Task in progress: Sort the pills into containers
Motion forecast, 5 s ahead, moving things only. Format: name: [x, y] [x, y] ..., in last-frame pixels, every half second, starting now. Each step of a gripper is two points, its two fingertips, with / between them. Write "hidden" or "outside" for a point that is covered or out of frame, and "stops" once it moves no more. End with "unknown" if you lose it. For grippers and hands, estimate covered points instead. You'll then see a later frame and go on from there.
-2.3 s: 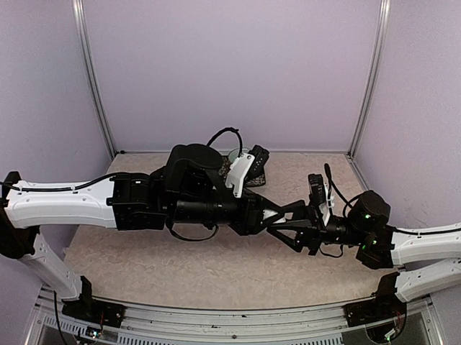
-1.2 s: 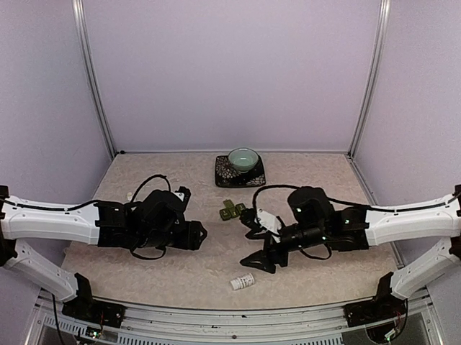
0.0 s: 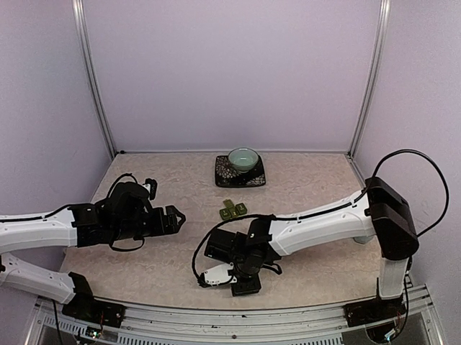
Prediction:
white pill bottle: hidden hidden hidden [284, 208] [285, 212] [285, 218] [286, 224] [286, 229] hidden hidden [287, 235]
robot's left gripper: [159, 222]/[184, 218] [159, 223]/[183, 218] [159, 223]/[183, 218] [175, 203]/[200, 197] [202, 206]/[225, 205] [203, 206]/[227, 205] [202, 206]/[226, 206] [201, 204]/[225, 204] [201, 203]/[224, 203] [201, 208]/[224, 212] [201, 211]/[224, 211]
robot's right gripper: [239, 294]/[236, 276] [236, 288]/[234, 280] [240, 250]/[241, 241] [277, 208]/[284, 203] [279, 209]/[286, 207] [280, 219]/[286, 217] [280, 224]/[287, 222] [278, 227]/[288, 224] [277, 227]/[288, 223] [264, 207]/[283, 200] [239, 197]/[256, 193]

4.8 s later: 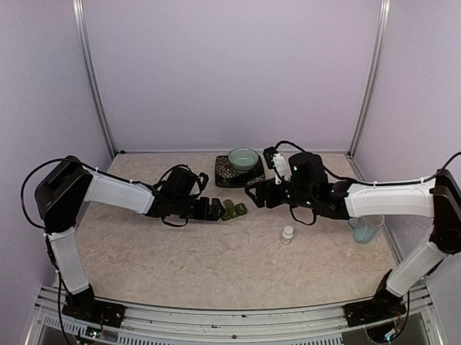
green pill organizer: [233, 211] [232, 211] [230, 211] [226, 213] [219, 215] [219, 216] [219, 216] [218, 216] [215, 223] [203, 233] [200, 240]
robot's left gripper: [201, 211]/[224, 212] [195, 217]/[218, 217] [193, 216]/[216, 215] [188, 213]/[211, 211] [185, 212]/[208, 210] [182, 208]/[206, 205] [180, 208]/[203, 204] [178, 207]/[201, 203] [175, 208]/[199, 205] [175, 213]/[198, 211] [192, 216]/[211, 219]
robot's right gripper: [247, 190]/[265, 185] [238, 209]/[253, 206] [236, 208]/[250, 207] [231, 213]/[240, 212] [225, 230]/[234, 226] [224, 232]/[238, 219] [223, 229]/[233, 217] [221, 226]/[229, 217] [223, 232]/[229, 224] [208, 247]/[210, 234] [210, 253]/[211, 240]

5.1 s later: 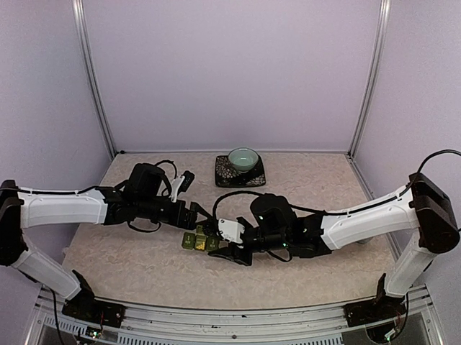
green pill organizer: [200, 241] [204, 239] [209, 229] [212, 222] [212, 216] [212, 214] [211, 211] [211, 208] stops
robot's left gripper: [192, 215]/[211, 219] [195, 218]/[212, 224] [193, 222]/[209, 227] [197, 223]/[211, 226] [202, 218]/[211, 219] [206, 218]/[210, 217] [207, 216]/[209, 214] [205, 214]/[209, 211] [207, 212]/[210, 209] [209, 210]/[211, 208] [207, 207]/[211, 202]
robot's right gripper: [210, 253]/[211, 240] [213, 251]/[215, 237] [217, 242]/[221, 229] [219, 234]/[224, 221] [218, 229]/[223, 216] [217, 227]/[222, 215] [217, 225]/[222, 212] [216, 220]/[223, 208] [214, 220]/[220, 207] stops

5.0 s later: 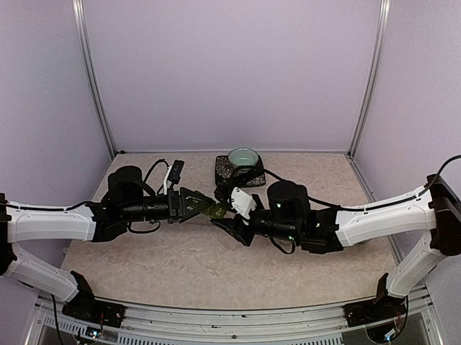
green pill organizer: [208, 206] [207, 208] [206, 212] [205, 214] [203, 214] [203, 213] [203, 215] [202, 217] [199, 223] stops
robot's left gripper: [207, 206]/[211, 202] [208, 204]/[211, 201] [207, 207]/[210, 204] [205, 210]/[209, 207] [204, 211]/[208, 209] [205, 212]/[209, 209] [205, 213]/[209, 210] [202, 212]/[207, 210] [198, 218]/[203, 217] stops
robot's right gripper: [212, 221]/[219, 208] [212, 222]/[219, 209] [202, 227]/[214, 204] [206, 231]/[215, 213] [205, 227]/[211, 213] [206, 229]/[213, 215] [207, 230]/[213, 217] [206, 229]/[211, 218] [209, 226]/[216, 208] [207, 233]/[218, 208] [208, 234]/[221, 208]

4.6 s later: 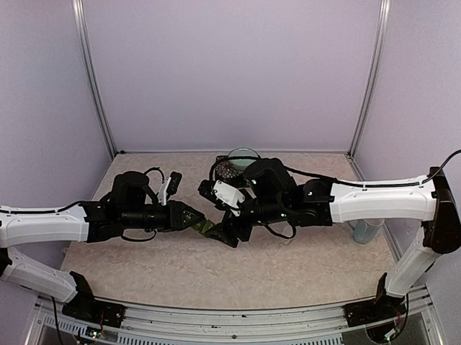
green pill organizer: [200, 224] [200, 223] [198, 222] [202, 224] [204, 223] [205, 226] [204, 226] [205, 226] [215, 239] [215, 239] [211, 242]
robot's left gripper: [198, 218]/[203, 217] [198, 218]/[202, 216] [197, 216]/[201, 215] [198, 219]/[203, 218] [202, 217]/[206, 216] [206, 219]/[209, 218] [204, 220]/[207, 219] [203, 223]/[207, 220] [213, 236]/[218, 233] [209, 236]/[220, 229] [191, 232]/[211, 219]
robot's right gripper: [207, 234]/[217, 208] [209, 233]/[222, 207] [213, 225]/[228, 199] [221, 215]/[238, 191] [222, 214]/[238, 190] [216, 222]/[230, 198] [219, 222]/[234, 197] [241, 197]/[263, 177] [250, 202]/[272, 184] [252, 204]/[275, 185] [271, 222]/[295, 203]

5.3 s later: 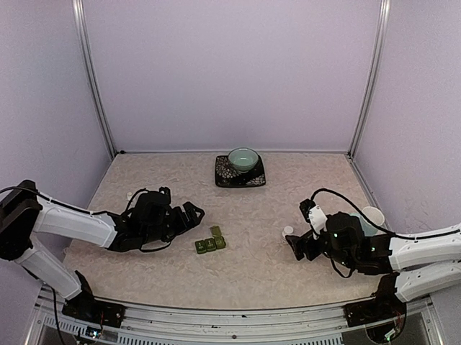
white pill bottle: [287, 235] [287, 235] [287, 235] [279, 232] [262, 238] [251, 248] [251, 249] [251, 249] [250, 249] [250, 247] [249, 243]
robot's left gripper: [182, 225]/[203, 212] [171, 212]/[191, 200] [166, 211]/[188, 199] [165, 209]/[187, 198] [195, 201]/[219, 204] [229, 222]/[253, 236] [237, 232]/[258, 246] [242, 236]/[257, 246] [250, 241]/[257, 246] [249, 239]/[256, 244] [246, 227]/[254, 232]
robot's right gripper: [286, 237]/[310, 221] [282, 242]/[305, 231] [276, 242]/[295, 233] [277, 238]/[285, 233] [253, 242]/[258, 234] [246, 255]/[249, 245] [245, 257]/[248, 247] [246, 256]/[249, 246] [246, 257]/[250, 247] [243, 257]/[249, 240] [244, 257]/[254, 231]

